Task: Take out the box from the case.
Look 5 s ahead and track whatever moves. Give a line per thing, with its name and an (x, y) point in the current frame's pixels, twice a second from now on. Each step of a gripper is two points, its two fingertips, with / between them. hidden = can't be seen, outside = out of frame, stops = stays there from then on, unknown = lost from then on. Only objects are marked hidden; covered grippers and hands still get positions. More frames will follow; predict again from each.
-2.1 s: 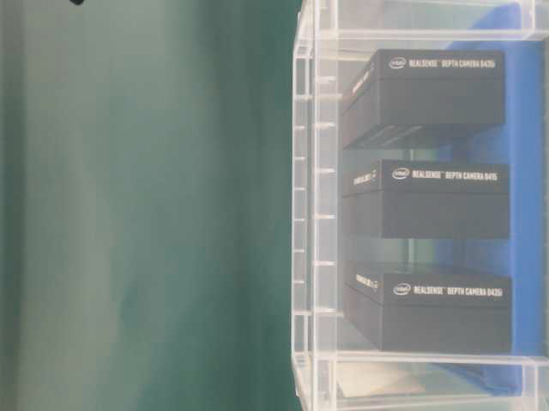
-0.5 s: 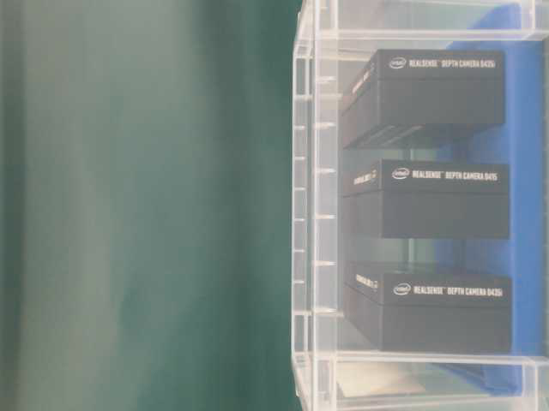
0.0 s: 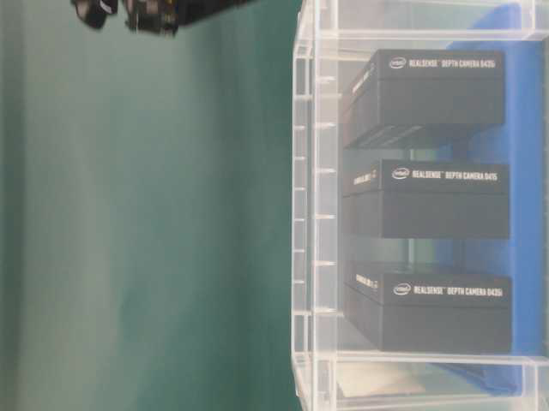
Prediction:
robot's right gripper: (262, 7)/outside (262, 103)/(272, 10) (271, 205)/(284, 113) (278, 261)/(293, 168) (282, 263)/(297, 170) (289, 262)/(302, 168) (289, 261)/(302, 168) (299, 257)/(311, 164) (329, 255)/(341, 163) (355, 258)/(364, 166) (373, 258)/(380, 166)

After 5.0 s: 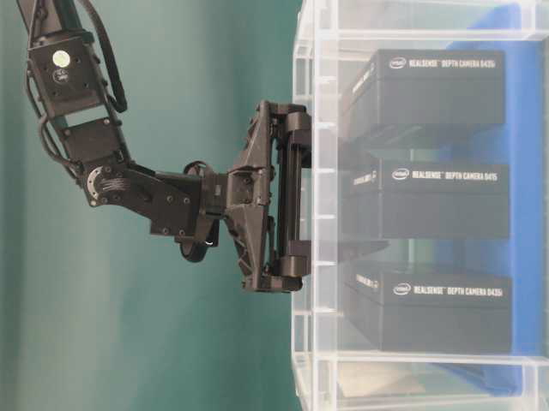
black RealSense D415 box: (426, 199) (427, 197) (427, 196) (382, 185) (288, 195) (226, 186) (203, 182) (195, 181) (195, 181) (192, 180) (186, 177)
robot's right gripper: (373, 258)/(380, 166) (376, 243)/(382, 176) (378, 237)/(382, 170) (325, 227)/(327, 160) (232, 236)/(239, 168) (171, 229)/(179, 160) (142, 223)/(150, 154) (142, 222)/(150, 153) (142, 222)/(150, 153) (140, 222)/(147, 152) (123, 232)/(131, 150)

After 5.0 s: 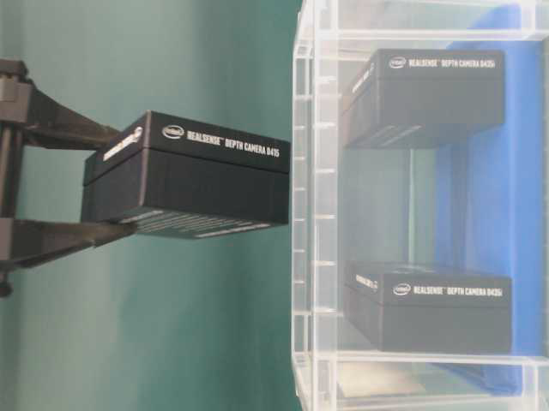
black RealSense D415 box: (186, 177) (168, 150) (199, 130) (251, 115) (367, 114) (521, 142) (547, 147) (547, 153) (547, 156) (547, 168) (547, 168)
robot's right gripper: (123, 232)/(130, 149) (71, 241)/(87, 127) outside/(15, 35) (13, 232)/(44, 54) (227, 256)/(238, 90) (467, 251)/(471, 90) outside outside outside (547, 266)/outside (530, 264)/(540, 67)

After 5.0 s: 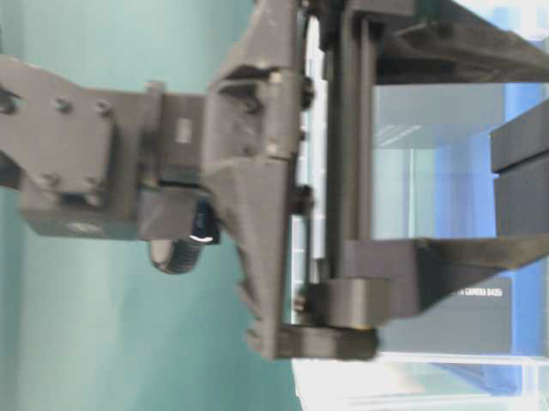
robot's right gripper: (532, 265)/(541, 67) (412, 269)/(429, 74) (222, 289)/(248, 98) (145, 267)/(168, 80) (156, 171)/outside outside outside outside outside outside outside

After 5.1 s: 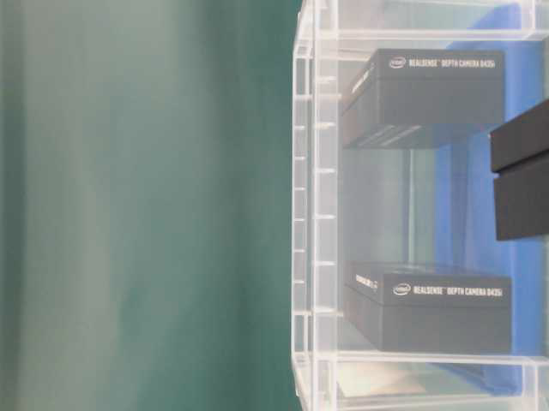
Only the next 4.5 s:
robot's left gripper: outside outside outside/(194, 324) (225, 330)/(207, 237) (226, 331)/(209, 239) (227, 332)/(211, 240) (246, 342)/(233, 249) (300, 343)/(293, 250) (341, 335)/(337, 244) (365, 343)/(361, 252)

